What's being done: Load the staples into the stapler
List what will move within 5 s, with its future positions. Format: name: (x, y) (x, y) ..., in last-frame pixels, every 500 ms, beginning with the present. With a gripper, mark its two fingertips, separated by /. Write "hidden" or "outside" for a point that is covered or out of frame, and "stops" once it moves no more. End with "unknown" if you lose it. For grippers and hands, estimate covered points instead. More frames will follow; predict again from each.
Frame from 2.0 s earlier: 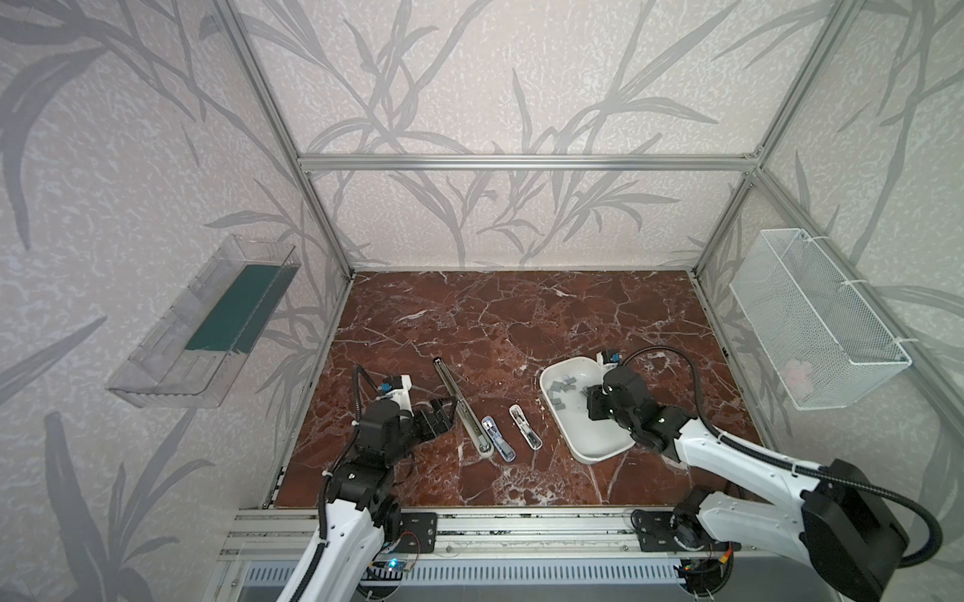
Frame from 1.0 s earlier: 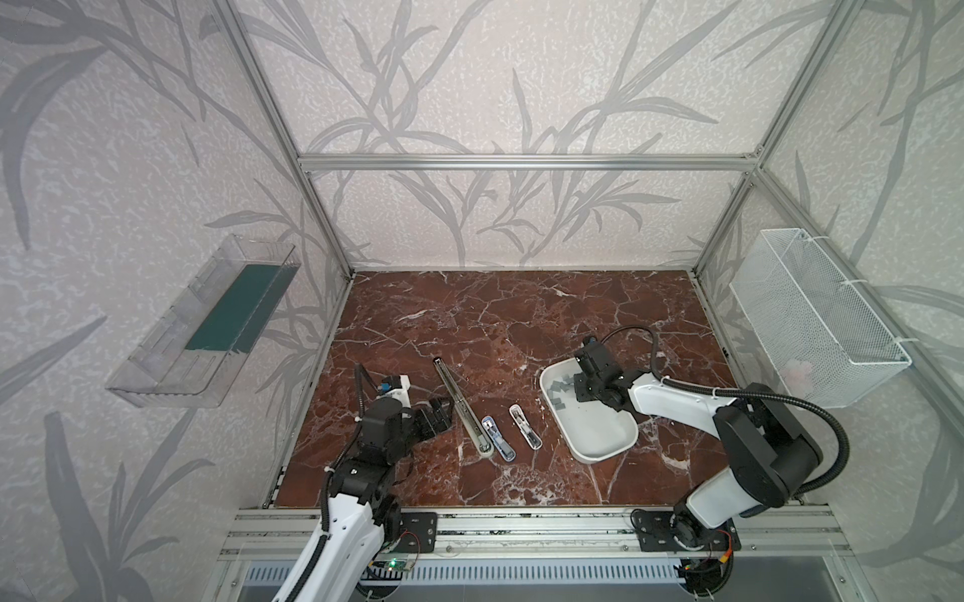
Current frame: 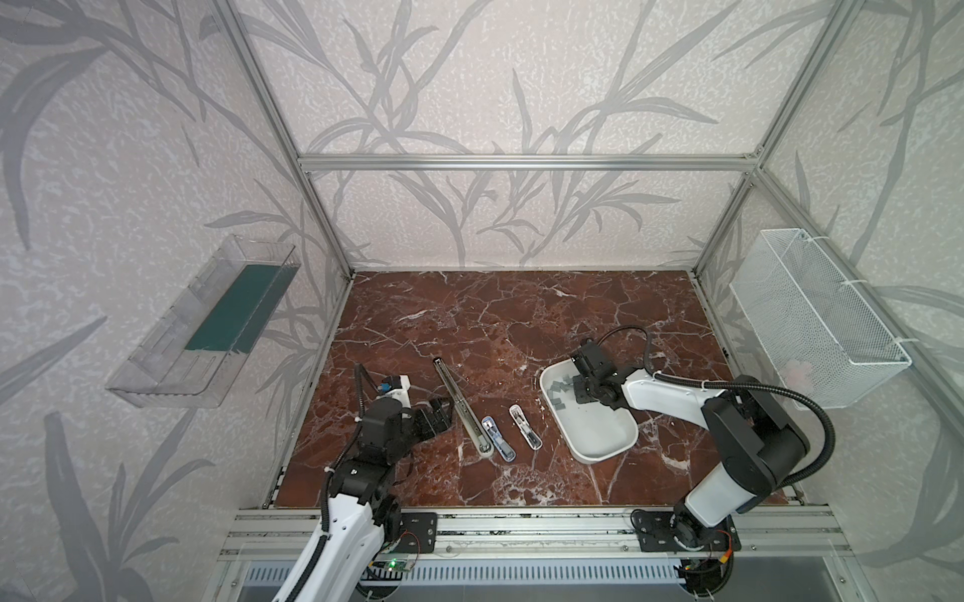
robot's left gripper: (423, 412)/(453, 400) (423, 412)/(453, 400) (423, 412)/(453, 400) (423, 412)/(453, 400) (424, 413)/(454, 402) (429, 415)/(457, 404) (441, 422)/(468, 411) stops
robot's right gripper: (584, 386)/(593, 385) (584, 387)/(593, 386) (585, 388)/(594, 387) (586, 386)/(590, 386) (584, 382)/(588, 381) (527, 420)/(529, 417) (524, 431)/(526, 428) stops

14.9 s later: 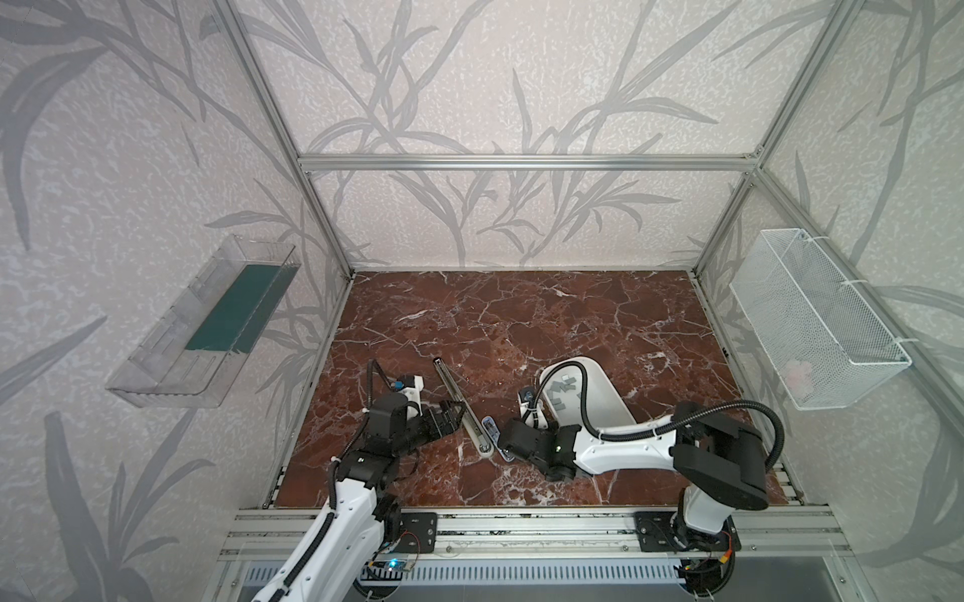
robot's right gripper: (524, 427)/(532, 425) (521, 423)/(533, 420) (524, 417)/(537, 414) (525, 408)/(533, 405) (525, 407)/(536, 403) (526, 406)/(541, 400) (505, 419)/(523, 415) (510, 430)/(525, 426) (517, 434)/(522, 432) (513, 431)/(521, 428) (517, 424)/(521, 422)

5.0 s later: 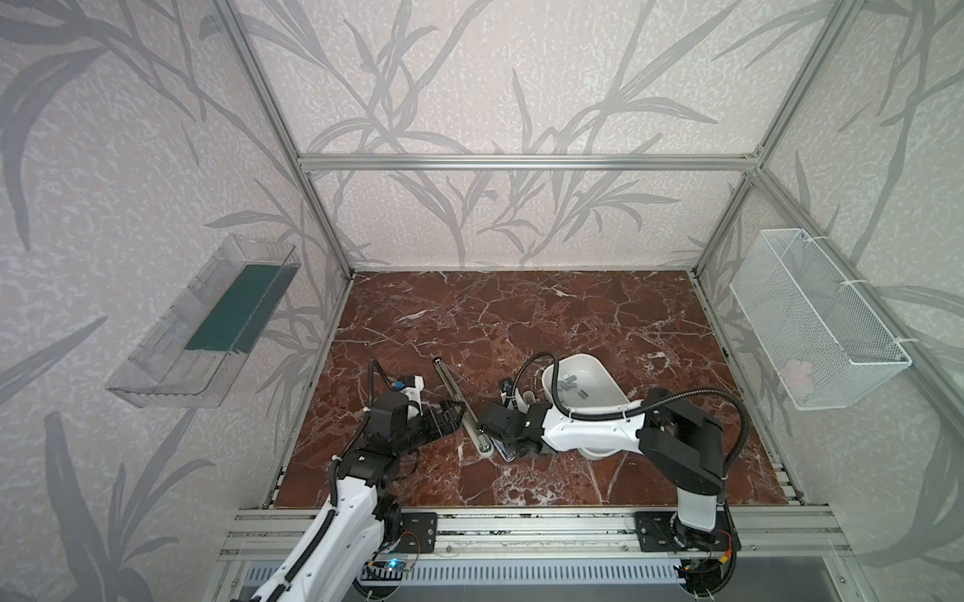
robot's left gripper: (438, 417)/(465, 406) (438, 417)/(465, 406) (438, 417)/(465, 406) (438, 417)/(465, 406) (438, 417)/(465, 406) (445, 389)/(474, 381) (488, 335)/(519, 335) (493, 324)/(524, 326) (497, 314)/(528, 317) stops
robot's right gripper: (517, 424)/(521, 422) (520, 418)/(524, 416) (514, 425)/(519, 422) (515, 424)/(518, 423) (517, 421)/(517, 421) (574, 359)/(574, 359) (587, 377)/(588, 377) (581, 382)/(591, 381) (560, 390)/(569, 386) (557, 405)/(570, 398) (561, 400)/(572, 394)

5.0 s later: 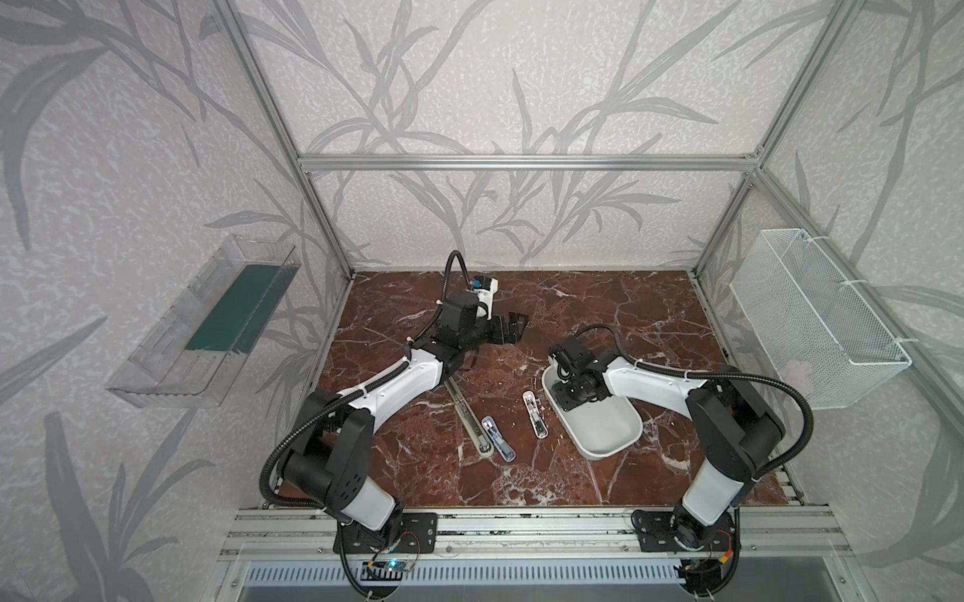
robot's right gripper: (561, 400)/(572, 394) (574, 396)/(584, 393) (561, 402)/(574, 395) (563, 405)/(573, 400) (580, 398)/(587, 396) (577, 394)/(587, 391) (555, 399)/(570, 393) (557, 397)/(570, 391) (573, 400)/(584, 396) stops

